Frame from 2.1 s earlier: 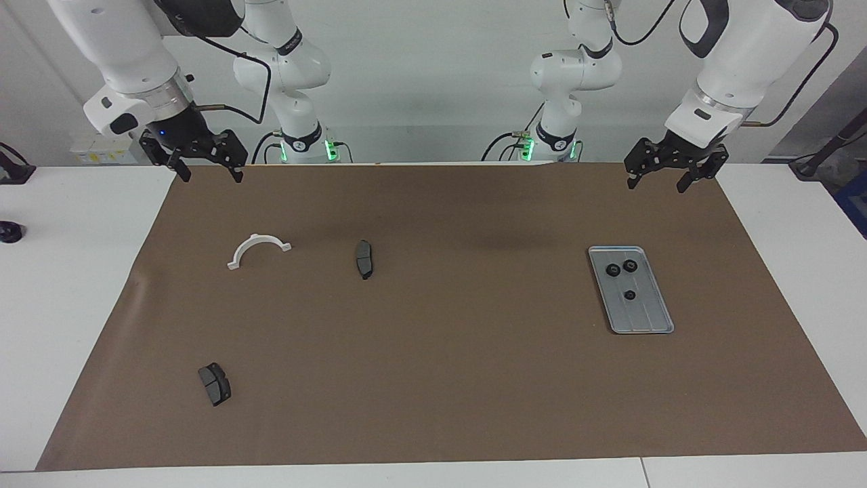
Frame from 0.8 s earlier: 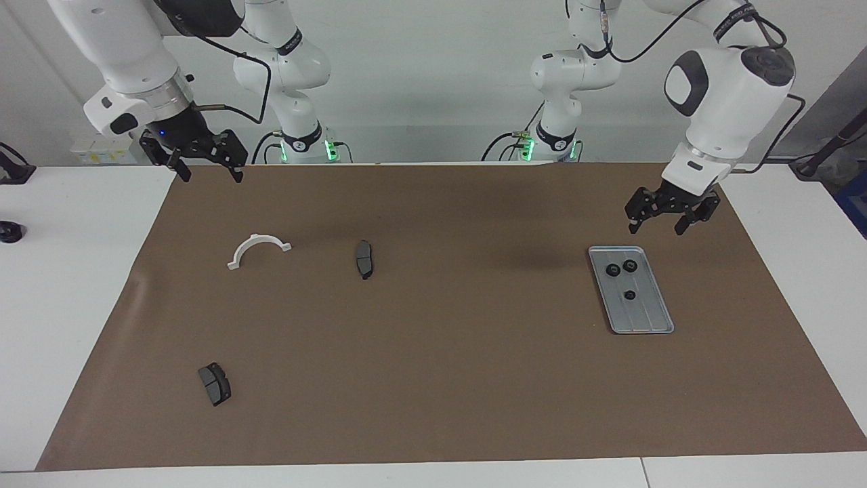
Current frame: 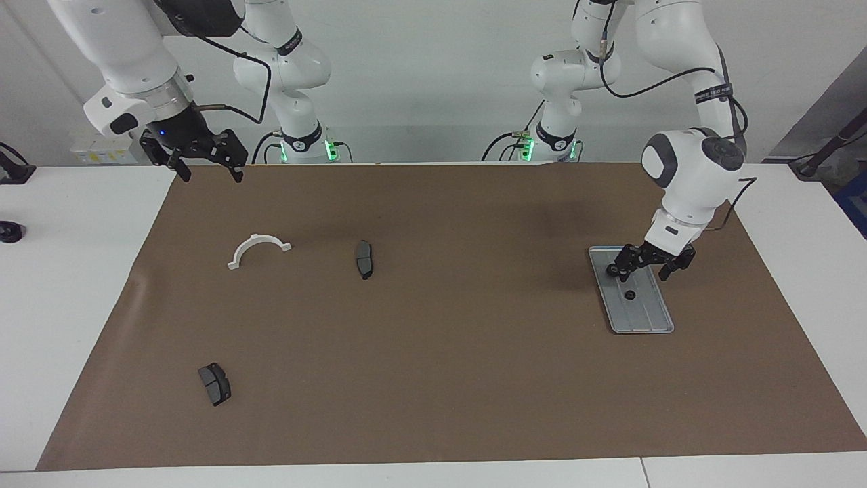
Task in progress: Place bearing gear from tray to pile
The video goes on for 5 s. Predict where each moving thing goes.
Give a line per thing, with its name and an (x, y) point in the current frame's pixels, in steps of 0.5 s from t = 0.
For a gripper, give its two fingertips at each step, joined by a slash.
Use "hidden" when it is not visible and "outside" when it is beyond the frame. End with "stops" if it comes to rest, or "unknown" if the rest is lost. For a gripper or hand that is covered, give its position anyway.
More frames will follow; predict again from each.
small black bearing gear: (630, 294) (630, 294) (630, 294) (629, 289) (596, 276) (508, 276) (458, 305) (439, 317) stops
robot's left gripper: (622, 289)/(658, 287) (626, 301)/(646, 299) (628, 301)/(641, 300) (634, 297)/(643, 297) (593, 278)/(603, 277) (495, 274)/(504, 273) (440, 310)/(449, 308) (436, 320)/(448, 317) (510, 303)/(540, 286) (602, 284)/(634, 272) (609, 274)/(636, 265)
robot's right gripper: (188, 178)/(237, 179) (188, 178)/(237, 179) (189, 178)/(237, 179) (188, 175)/(236, 176) (185, 170)/(233, 171) (181, 180)/(229, 181) (189, 195)/(236, 197) (210, 224)/(256, 224) (258, 277)/(302, 278) (338, 314)/(382, 311) (389, 344)/(431, 342)

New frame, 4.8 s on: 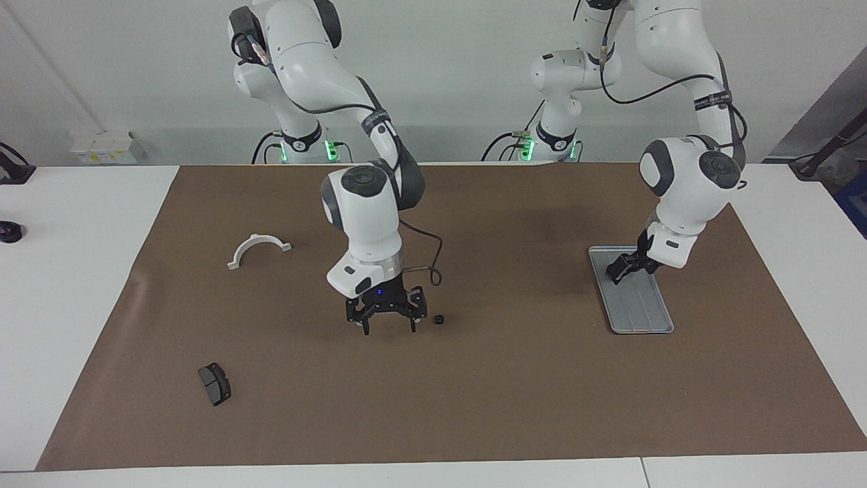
small black bearing gear: (439, 319) (439, 319) (439, 319) (439, 319) (439, 319) (439, 319) (439, 319) (411, 331) (323, 343) (251, 346) (234, 341)
large black bearing gear: (612, 270) (612, 270) (612, 270) (612, 270) (612, 270) (612, 270) (615, 271) (576, 269) (488, 294) (426, 315) (419, 319)
robot's left gripper: (617, 281)/(647, 271) (604, 271)/(627, 264) (604, 275)/(625, 269) (605, 276)/(624, 270) (603, 275)/(621, 270) (606, 274)/(617, 271) (617, 274)/(628, 271) (576, 268)/(589, 267) (461, 293)/(474, 291) (410, 318)/(423, 315) (428, 315)/(459, 305)
robot's right gripper: (371, 336)/(414, 334) (422, 335)/(462, 332) (427, 334)/(459, 331) (426, 332)/(449, 331) (430, 327)/(448, 326) (432, 323)/(447, 322) (433, 322)/(443, 321) (411, 331)/(420, 331) (310, 349)/(321, 349) (231, 346)/(242, 346) (217, 339)/(244, 338)

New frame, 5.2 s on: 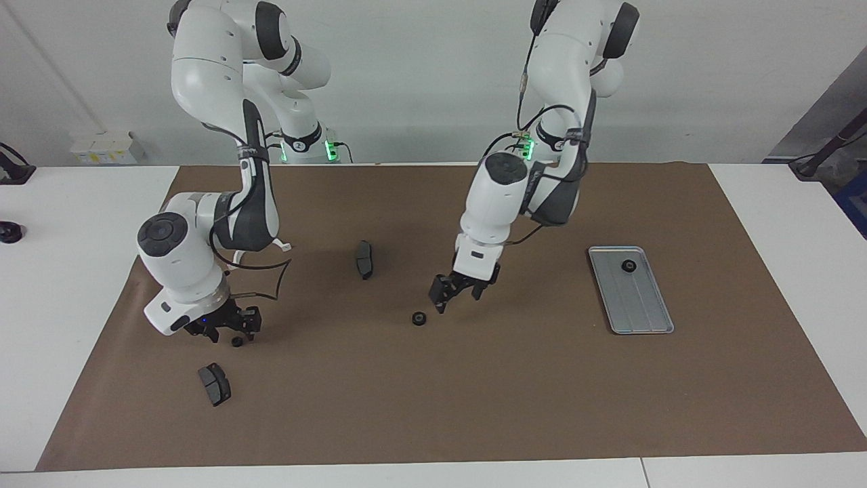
large black bearing gear: (419, 319) (419, 319) (419, 319) (418, 319) (416, 319) (395, 326) (334, 343) (278, 361) (265, 368) stops
large black bearing gear: (630, 266) hidden (630, 266) (630, 266) (630, 266) (631, 268) (606, 273) (506, 291) (434, 311) (419, 320) (419, 321)
robot's left gripper: (493, 298)/(524, 281) (600, 286)/(630, 272) (622, 277)/(650, 266) (619, 275)/(643, 266) (617, 269)/(634, 262) (626, 270)/(636, 266) (592, 275)/(604, 274) (467, 288)/(480, 287) (422, 319)/(434, 318) (418, 321)/(445, 318) (513, 300)/(552, 298)
robot's right gripper: (220, 339)/(254, 337) (325, 336)/(358, 334) (401, 315)/(434, 311) (400, 324)/(430, 321) (406, 324)/(422, 323) (390, 331)/(405, 331) (302, 353)/(318, 352) (255, 369)/(271, 368) (246, 373)/(275, 372) (315, 366)/(343, 363) (385, 342)/(414, 339)

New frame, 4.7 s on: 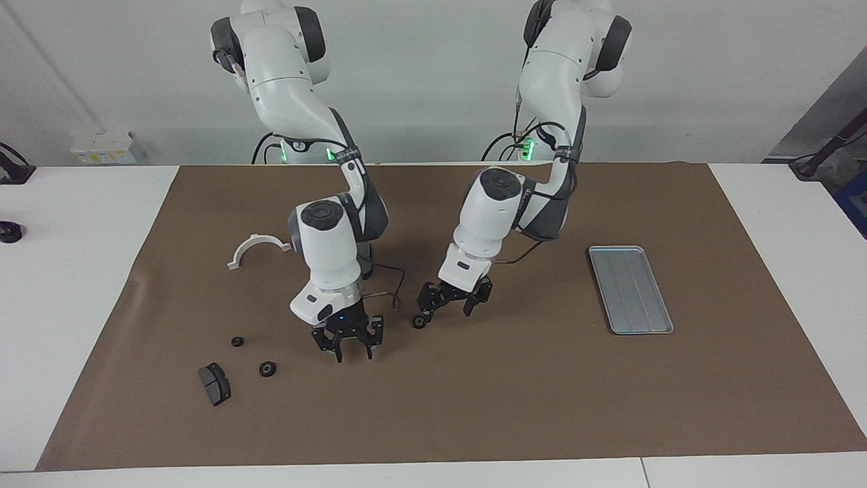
large black bearing gear: (419, 321) (419, 321) (419, 321) (419, 321) (417, 323) (390, 332) (339, 346) (294, 333) (289, 326) stops
robot's left gripper: (444, 318)/(481, 313) (568, 280)/(609, 280) (642, 223)/(686, 225) (641, 171)/(688, 174) (650, 167)/(697, 169) (664, 164)/(710, 164) stops
robot's right gripper: (351, 356)/(379, 353) (405, 330)/(433, 326) (409, 320)/(431, 317) (410, 320)/(425, 318) (410, 320)/(423, 319) (380, 331)/(394, 330) (305, 345)/(320, 345) (273, 329)/(288, 330) (274, 316)/(299, 318) (250, 285)/(288, 290) (226, 237)/(268, 243)

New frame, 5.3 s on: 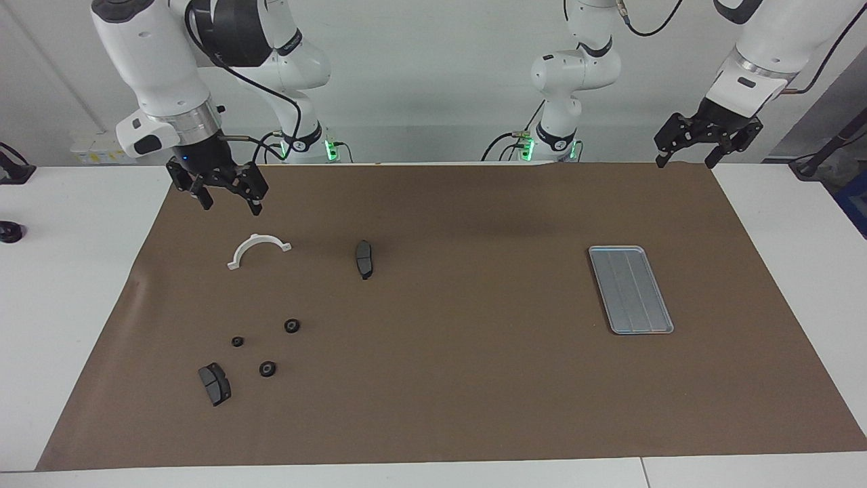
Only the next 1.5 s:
robot's right gripper: (210, 207)/(255, 212) (161, 194)/(207, 196) (144, 174)/(192, 175) (146, 179)/(195, 183)

